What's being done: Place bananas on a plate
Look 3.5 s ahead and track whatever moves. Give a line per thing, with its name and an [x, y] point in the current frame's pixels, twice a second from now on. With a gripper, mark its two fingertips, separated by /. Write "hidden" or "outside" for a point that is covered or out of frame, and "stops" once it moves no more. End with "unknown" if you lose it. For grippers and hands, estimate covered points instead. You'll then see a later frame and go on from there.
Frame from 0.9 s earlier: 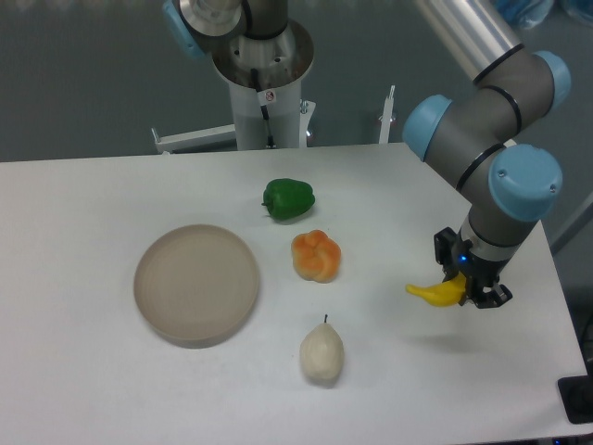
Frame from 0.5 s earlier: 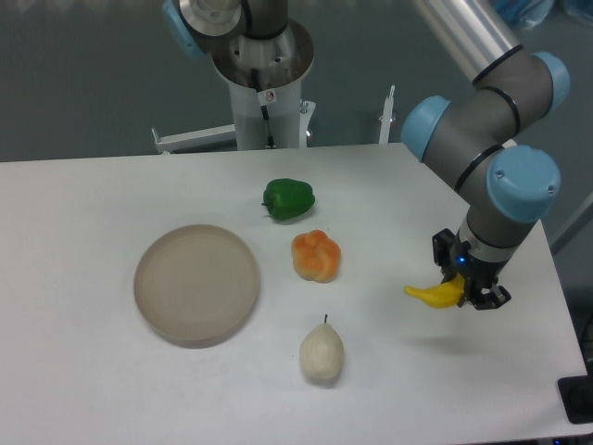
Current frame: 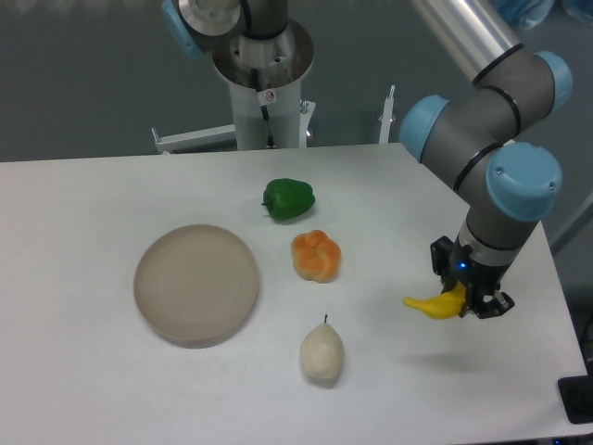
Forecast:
yellow banana: [464, 288] [412, 300] [342, 298] [258, 285] [214, 281] [208, 289] [207, 295] [207, 295]
robot gripper: [451, 287]/[469, 310] [401, 300]/[419, 323] [329, 299]/[348, 322] [240, 289]/[260, 310] [193, 287]/[214, 308] [191, 291]/[230, 323] [230, 293]/[282, 335] [266, 294]/[318, 337]

